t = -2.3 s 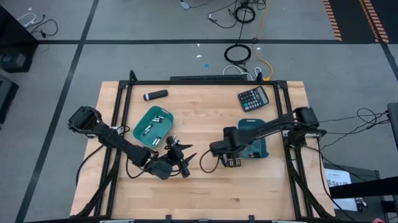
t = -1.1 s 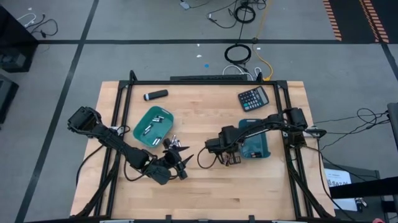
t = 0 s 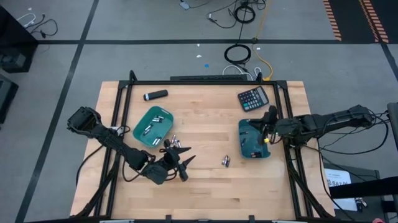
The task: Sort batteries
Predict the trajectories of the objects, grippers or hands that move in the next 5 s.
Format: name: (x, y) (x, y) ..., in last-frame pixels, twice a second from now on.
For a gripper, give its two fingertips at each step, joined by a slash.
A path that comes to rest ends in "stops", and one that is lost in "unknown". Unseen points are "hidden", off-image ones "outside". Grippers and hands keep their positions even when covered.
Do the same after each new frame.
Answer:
silver battery: (178, 143) hidden hidden hidden hidden hidden hidden hidden (190, 148) (196, 151) (205, 156)
robot's left gripper: (192, 148)/(196, 155) (193, 135)/(198, 142) (196, 128)/(201, 135) (196, 126)/(200, 133) (184, 138)/(187, 145) (170, 146)/(170, 154) (168, 140)/(169, 147) (170, 136)/(175, 141) (172, 137)/(175, 142) (177, 134)/(178, 135) (158, 125)/(158, 128)
robot's right gripper: (248, 122)/(248, 122) (250, 132)/(252, 130) (247, 135)/(250, 128) (244, 133)/(248, 126) (239, 135)/(243, 128) (234, 134)/(238, 127) (233, 129)/(238, 122) stops

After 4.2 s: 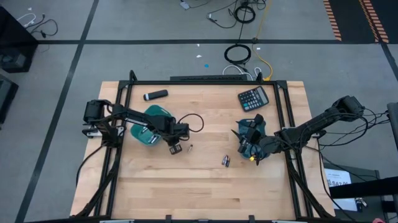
silver battery: (190, 148) (199, 153) (208, 158) (217, 162) (221, 164) hidden hidden hidden hidden hidden hidden
robot's left gripper: (175, 137)/(176, 140) (170, 129)/(170, 131) (157, 122)/(158, 127) (194, 139)/(196, 146) (215, 159)/(218, 165) (216, 159)/(220, 165) (217, 158)/(222, 164) (217, 161)/(221, 167) (210, 159)/(211, 162) (205, 161)/(206, 162) (221, 177)/(223, 186)
robot's right gripper: (232, 129)/(236, 122) (232, 128)/(236, 121) (231, 130)/(235, 123) (231, 128)/(235, 121) (230, 129)/(233, 122) (229, 135)/(231, 127) (229, 136)/(232, 129) stops

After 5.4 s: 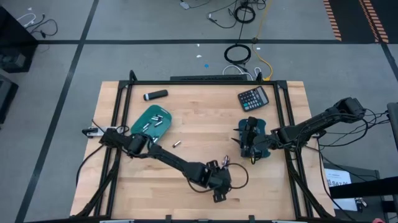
robot's left gripper: (223, 176)/(225, 187) (215, 170)/(217, 181) (207, 171)/(213, 181) (199, 178)/(207, 185) (199, 177)/(200, 178) (202, 170)/(203, 171) (186, 153)/(186, 154) (160, 134)/(161, 135) (143, 124)/(149, 128) (163, 123)/(170, 130) (178, 138)/(182, 144)

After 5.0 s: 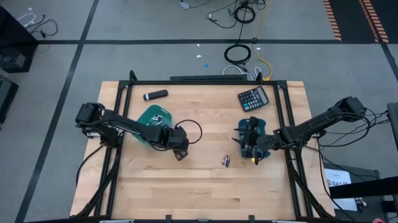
silver battery: (224, 161) (224, 161) (224, 161) (224, 161) (224, 161) (224, 161) hidden hidden hidden hidden (198, 145)
robot's left gripper: (177, 139)/(182, 145) (174, 143)/(177, 149) (173, 142)/(173, 143) (152, 131)/(153, 133) (150, 128)/(151, 136) (181, 135)/(184, 143) (197, 142)/(199, 150) (197, 153)/(199, 161) (196, 155)/(198, 164) (193, 153)/(195, 162) (187, 142)/(190, 150)
robot's right gripper: (231, 138)/(234, 130) (230, 136)/(233, 128) (230, 136)/(233, 128) (230, 136)/(233, 129) (230, 137)/(233, 130) (230, 148)/(230, 140) (228, 159)/(225, 153) (223, 162)/(220, 158) (223, 160)/(219, 156) (222, 158)/(219, 154) (218, 154)/(218, 153)

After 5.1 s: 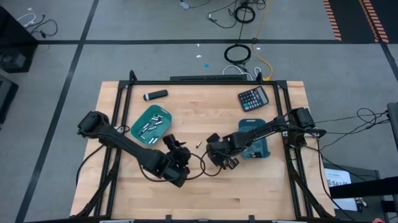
silver battery: (198, 145) (193, 142) (193, 142) hidden hidden (206, 150) (211, 153) (216, 156) (221, 159) (223, 161) (224, 162)
purple and silver battery: hidden (190, 136) (185, 142) (207, 129) (225, 119) (225, 121) (223, 121) (222, 121) hidden hidden hidden
robot's left gripper: (186, 142)/(190, 150) (183, 143)/(188, 151) (178, 140)/(184, 148) (194, 134)/(200, 142) (218, 123)/(223, 132) (223, 118)/(226, 128) (224, 119)/(225, 123) (223, 119)/(224, 120) (203, 120)/(204, 121) (167, 117)/(168, 119) (165, 119)/(170, 125)
robot's right gripper: (217, 153)/(216, 153) (190, 138)/(190, 137) (185, 141)/(185, 140) (202, 123)/(202, 123) (226, 118)/(226, 118) (225, 120)/(225, 120) (222, 120)/(222, 120) (221, 124)/(221, 118) (225, 128)/(225, 122) (225, 137)/(225, 131) (228, 144)/(227, 138)

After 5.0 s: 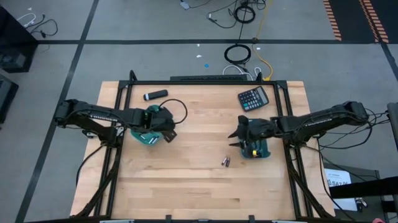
silver battery: (224, 162) hidden hidden hidden hidden hidden (206, 146) (207, 144) (203, 138) (197, 130) hidden
robot's left gripper: (165, 119)/(170, 125) (192, 128)/(196, 135) (197, 137)/(201, 144) (195, 140)/(198, 147) (193, 142)/(197, 149) (196, 138)/(199, 146) (206, 137)/(209, 146) (210, 139)/(212, 146) (209, 137)/(209, 138) (186, 124)/(187, 126) (150, 115)/(152, 118)
robot's right gripper: (228, 144)/(227, 138) (227, 158)/(225, 152) (227, 163)/(225, 159) (223, 164)/(221, 161) (222, 162)/(221, 161) (209, 155)/(209, 154) (207, 145)/(207, 145) (206, 144)/(206, 144) (205, 142)/(205, 137) (217, 134)/(217, 125) (218, 139)/(218, 131)

